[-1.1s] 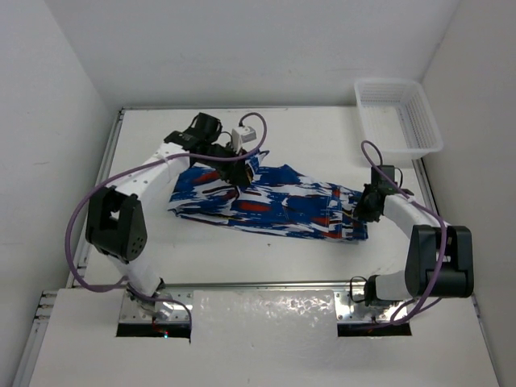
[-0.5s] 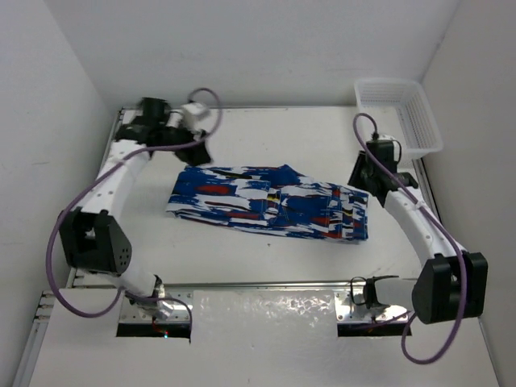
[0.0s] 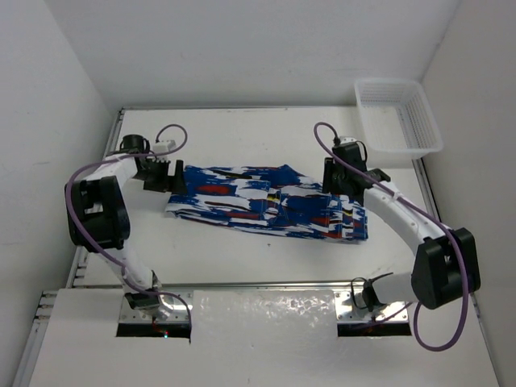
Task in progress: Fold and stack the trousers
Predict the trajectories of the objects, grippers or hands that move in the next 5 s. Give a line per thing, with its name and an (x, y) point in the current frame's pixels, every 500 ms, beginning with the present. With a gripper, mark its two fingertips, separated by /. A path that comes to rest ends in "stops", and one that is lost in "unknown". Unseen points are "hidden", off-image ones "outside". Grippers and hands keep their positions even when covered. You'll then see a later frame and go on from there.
blue patterned trousers: (268, 203) (250, 201) (225, 196) (198, 191) (207, 196) (213, 200) (213, 200) (211, 201) (202, 202) (194, 202) (192, 202)
robot's left gripper: (167, 191)/(186, 192) (186, 201)/(186, 201) (120, 152)/(121, 152) (197, 172)/(197, 172) (218, 185)/(229, 196) (184, 151)/(198, 161) (174, 197)/(186, 199) (171, 206)/(184, 208) (153, 213)/(167, 214) (125, 190)/(149, 190) (66, 191)/(96, 182)
robot's right gripper: (326, 185)/(336, 186) (348, 210)/(358, 212) (347, 208)/(356, 211) (314, 197)/(324, 198) (294, 198)/(305, 199) (291, 175)/(298, 176) (247, 228)/(247, 228) (259, 221)/(259, 221) (270, 209)/(273, 207) (295, 183)/(315, 182) (353, 178)/(378, 187)

